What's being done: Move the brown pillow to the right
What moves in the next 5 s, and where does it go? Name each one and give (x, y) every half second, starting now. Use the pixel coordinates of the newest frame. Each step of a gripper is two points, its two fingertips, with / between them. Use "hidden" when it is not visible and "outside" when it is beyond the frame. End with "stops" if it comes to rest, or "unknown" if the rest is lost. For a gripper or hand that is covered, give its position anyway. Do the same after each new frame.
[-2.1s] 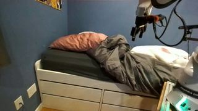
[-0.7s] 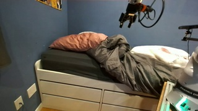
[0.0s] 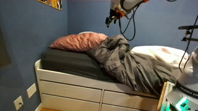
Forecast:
brown pillow: (79, 42) (79, 42) (79, 42) (79, 42) (79, 42) (79, 42) (79, 42) (81, 41) (82, 39) (91, 36) (101, 34)
gripper: (114, 23)/(108, 26) (115, 22)/(109, 25) (114, 23)/(109, 29) (104, 30)/(102, 36) (97, 33)/(95, 39) (96, 38)/(94, 43) (97, 40)/(95, 43) (97, 40)/(96, 41) (98, 28)/(97, 28) (106, 19)/(105, 19) (116, 15)/(115, 16)

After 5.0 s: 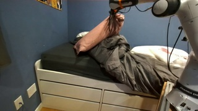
brown pillow: (101, 34) (106, 33) (108, 32) (116, 31) (127, 30) (141, 31) (143, 37) (142, 38) (140, 48) stops
gripper: (116, 15)/(115, 16) (122, 15)/(121, 16) (122, 16)/(121, 16) (132, 16)/(132, 17) (145, 16)/(144, 16) (157, 15)/(156, 15) (146, 24)/(145, 24) (137, 24)/(134, 25) (135, 17)/(129, 19) (130, 15)/(122, 16) (130, 15)/(122, 16)

